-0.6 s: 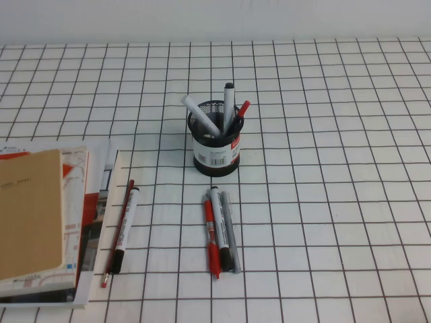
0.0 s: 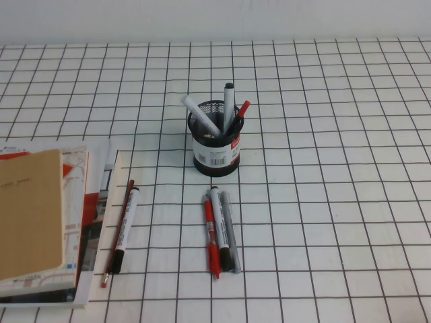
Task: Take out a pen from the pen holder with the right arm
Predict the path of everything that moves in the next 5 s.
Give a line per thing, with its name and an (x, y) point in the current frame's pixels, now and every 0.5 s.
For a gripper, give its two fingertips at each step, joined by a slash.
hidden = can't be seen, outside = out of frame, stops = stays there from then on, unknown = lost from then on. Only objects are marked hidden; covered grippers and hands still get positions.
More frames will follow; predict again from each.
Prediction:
black robot gripper: outside outside outside outside outside outside outside (271, 170)/(273, 147) (197, 150)/(193, 123) (177, 138)/(175, 109) (177, 135)/(178, 105)

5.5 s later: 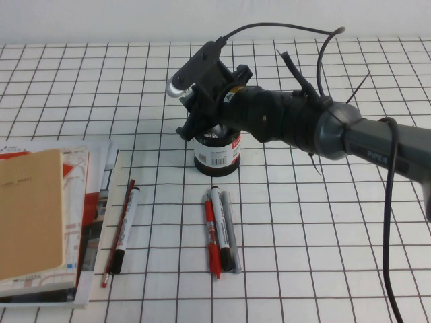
white paint marker: (208, 123) (211, 100) (217, 104) (209, 157) (197, 222) (190, 246) (186, 244) stops
white marker with black end: hidden (228, 131) (212, 126) (207, 125) stops
red and black pencil: hidden (220, 137) (220, 126) (219, 124) stops
black robot gripper: (178, 133)/(182, 103) (173, 102)/(178, 68) (180, 54)/(179, 37) (175, 96)/(173, 85) (165, 163)/(164, 153) (163, 189)/(162, 180) (166, 188)/(165, 179) (172, 190)/(170, 179) (300, 259)/(295, 229) (339, 295)/(329, 251) outside

